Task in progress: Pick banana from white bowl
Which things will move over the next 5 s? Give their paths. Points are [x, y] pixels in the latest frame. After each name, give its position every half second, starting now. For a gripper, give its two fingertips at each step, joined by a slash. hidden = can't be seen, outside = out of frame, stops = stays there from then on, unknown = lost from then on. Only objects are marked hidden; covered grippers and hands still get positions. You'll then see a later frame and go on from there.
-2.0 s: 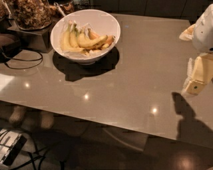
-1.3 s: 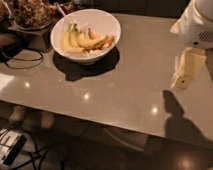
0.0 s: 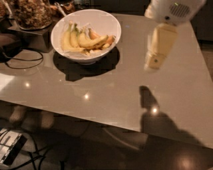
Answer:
robot gripper: [150, 70]/[146, 16] [138, 62]/[137, 9] [127, 53]/[127, 2] [115, 46]/[116, 3] [106, 41]/[108, 10] [100, 39]/[101, 17] [93, 43]/[94, 22] [87, 44]/[89, 25] [84, 43]/[86, 26] [83, 43]/[85, 27] [84, 45]/[86, 29]

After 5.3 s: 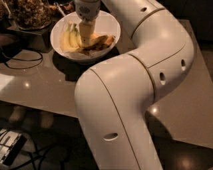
yellow banana: [91, 41] [91, 41] [91, 41] [91, 41] [91, 41] [91, 41] [91, 41] [91, 41] [92, 38] [93, 35] [96, 36]
robot gripper: [85, 46]/[87, 31] [85, 47]/[86, 33] [85, 49]/[86, 35] [85, 51]/[86, 36] [86, 51]/[87, 37] [87, 52]/[88, 38] [87, 51]/[88, 40] [88, 50]/[88, 40] [89, 47]/[90, 38] [92, 45]/[92, 35] [95, 46]/[95, 36]

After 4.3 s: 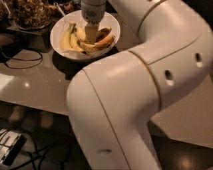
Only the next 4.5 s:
yellow banana: [93, 35] [95, 36] [97, 37] [97, 39] [94, 42] [92, 45] [85, 49] [79, 52] [69, 53] [60, 55]
robot gripper: [91, 44]/[92, 35] [94, 45]/[94, 35] [97, 46]/[97, 36] [97, 49]/[98, 38] [94, 53]/[95, 42] [92, 56]/[93, 45] [86, 60]/[87, 48] [80, 64]/[82, 52] [71, 66]/[73, 54] [62, 68]/[64, 55]

